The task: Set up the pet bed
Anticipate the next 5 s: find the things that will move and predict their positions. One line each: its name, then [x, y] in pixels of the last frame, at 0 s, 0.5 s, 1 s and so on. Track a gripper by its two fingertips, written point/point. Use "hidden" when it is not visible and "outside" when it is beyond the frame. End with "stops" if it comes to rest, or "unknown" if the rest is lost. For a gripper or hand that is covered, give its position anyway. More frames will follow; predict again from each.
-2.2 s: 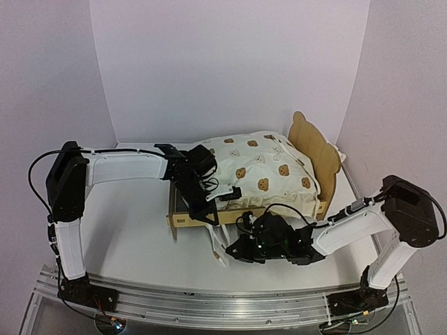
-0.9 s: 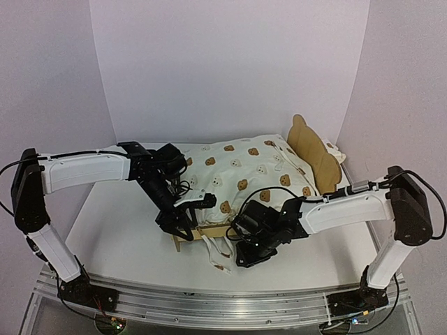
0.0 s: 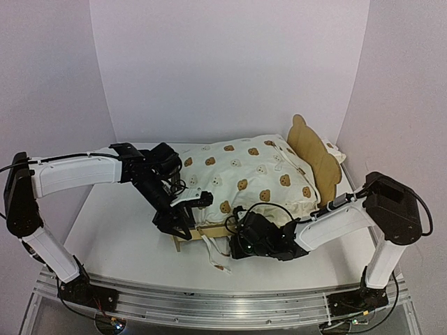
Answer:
wooden pet bed frame: [256, 188] [257, 190] [260, 193] [261, 194] [261, 194] [261, 193] [259, 189] [255, 180] [251, 175] stops
bear-print cushion with ties: [248, 180] [250, 181] [252, 185] [253, 186] [253, 186] [253, 186] [251, 182] [247, 172] [244, 168] stops
robot's left gripper: [194, 225]/[190, 239] [194, 224]/[191, 238] [195, 223]/[191, 238] [203, 229]/[203, 244] [201, 242]/[204, 256] [202, 244]/[204, 249] [199, 235]/[200, 236] [191, 219]/[191, 220] [183, 197]/[185, 213] [185, 227]/[184, 241] [189, 229]/[189, 234]
robot's right gripper: [231, 243]/[232, 243] [236, 261]/[236, 261] [230, 278]/[237, 277] [243, 270]/[253, 267] [233, 258]/[242, 259] [232, 252]/[234, 253] [251, 264]/[251, 264] [241, 265]/[241, 265] [209, 241]/[209, 241] [192, 240]/[192, 240] [189, 238]/[189, 238]

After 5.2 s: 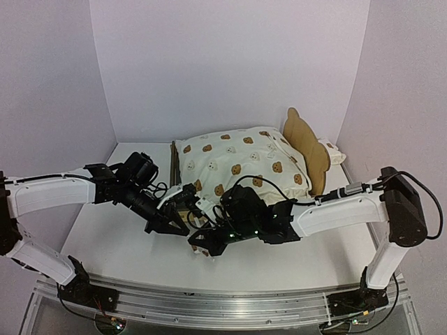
robot's left gripper: [188, 233]/[188, 233] [182, 230]/[182, 230] [182, 228]/[183, 228] [183, 222]/[183, 222] [193, 223]/[193, 223] [197, 220]/[198, 220] [199, 219]/[199, 219] [199, 219]/[199, 219] [199, 219]/[199, 219] [195, 215]/[197, 221] [204, 199]/[208, 207]
robot's right gripper: [190, 240]/[190, 240] [203, 223]/[210, 220] [198, 226]/[206, 224] [197, 226]/[197, 226] [191, 231]/[195, 230] [213, 225]/[219, 223] [214, 226]/[217, 225] [201, 226]/[206, 225] [204, 224]/[204, 224] [218, 213]/[218, 213] [213, 214]/[213, 214]

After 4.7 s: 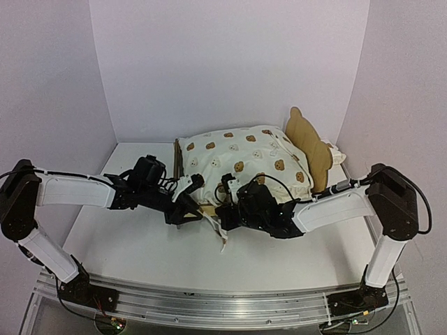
robot's left gripper: [198, 207]/[202, 217] [204, 204]/[207, 209] [206, 207]/[206, 207] [206, 206]/[206, 206] [206, 205]/[206, 205] [197, 198]/[197, 198] [187, 189]/[187, 189] [190, 190]/[190, 190] [193, 193]/[193, 193] stops
robot's right gripper: [217, 211]/[217, 211] [210, 213]/[210, 213] [208, 216]/[215, 212] [219, 244]/[236, 241] [213, 246]/[225, 245] [226, 247]/[226, 247] [214, 244]/[219, 244] [204, 244]/[215, 242] [201, 194]/[210, 191] [196, 198]/[201, 196] [199, 197]/[201, 196]

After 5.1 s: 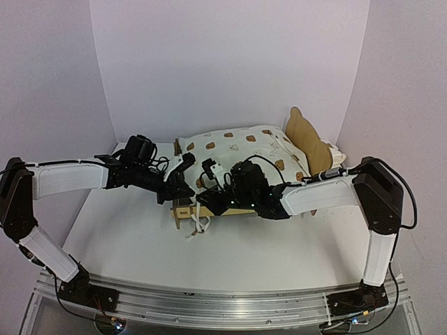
robot's left gripper: [194, 194]/[194, 194] [192, 190]/[194, 198] [183, 227]/[183, 238] [185, 236]/[185, 245] [188, 237]/[188, 237] [154, 224]/[154, 224] [137, 230]/[137, 230] [136, 241]/[136, 241] [137, 243]/[135, 253] [134, 235]/[135, 254] [149, 173]/[156, 190]
robot's right gripper: [197, 199]/[201, 196] [197, 198]/[197, 198] [198, 197]/[198, 197] [198, 197]/[198, 197] [200, 199]/[200, 199] [207, 178]/[207, 178] [212, 159]/[212, 159] [215, 161]/[215, 161] [196, 173]/[196, 173] [171, 251]/[177, 240] [250, 179]/[263, 176]

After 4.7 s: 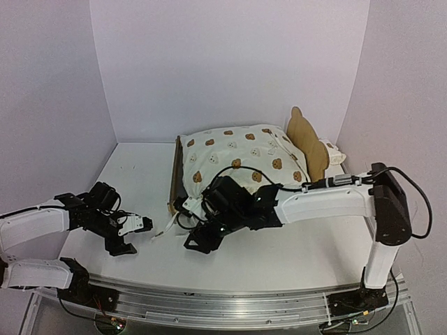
wooden pet bed frame: [251, 172] [251, 172] [251, 172] [250, 172] [245, 173] [242, 174] stops
bear-print cushion with ties: [244, 165] [244, 165] [244, 165] [243, 164] [238, 166] [234, 167] [234, 168] [233, 169] [232, 169] [231, 168] [229, 173]
robot's left gripper: [132, 231]/[135, 252] [175, 161]/[183, 180] [196, 182]/[204, 198] [195, 189]/[195, 189] [182, 178]/[182, 178] [177, 178]/[179, 184] [198, 182]/[199, 197] [197, 187]/[199, 199] [191, 194]/[191, 195] [179, 179]/[179, 179] [175, 185]/[175, 186]
robot's right gripper: [187, 244]/[196, 231] [276, 174]/[290, 173] [266, 189]/[279, 189] [267, 194]/[267, 194] [266, 177]/[266, 177] [262, 178]/[262, 178] [250, 184]/[250, 184] [248, 181]/[248, 181] [249, 181]/[249, 181] [254, 175]/[254, 175] [254, 183]/[256, 183]

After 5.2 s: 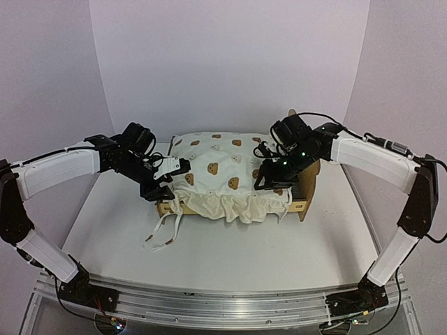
robot's left gripper: [171, 182]/[173, 198] [196, 178]/[199, 198] [204, 177]/[208, 196] [206, 176]/[210, 195] [207, 178]/[210, 196] [226, 211]/[228, 228] [238, 247]/[237, 260] [242, 256]/[242, 256] [263, 218]/[263, 218] [256, 201]/[256, 202] [233, 218]/[233, 218]
robot's right gripper: [255, 188]/[264, 188] [276, 170]/[284, 169] [283, 174]/[283, 174] [274, 217]/[275, 216] [271, 245]/[282, 239] [288, 244]/[299, 244] [273, 234]/[283, 234] [276, 236]/[287, 235] [282, 209]/[291, 204] [276, 209]/[283, 202] [255, 225]/[261, 219]

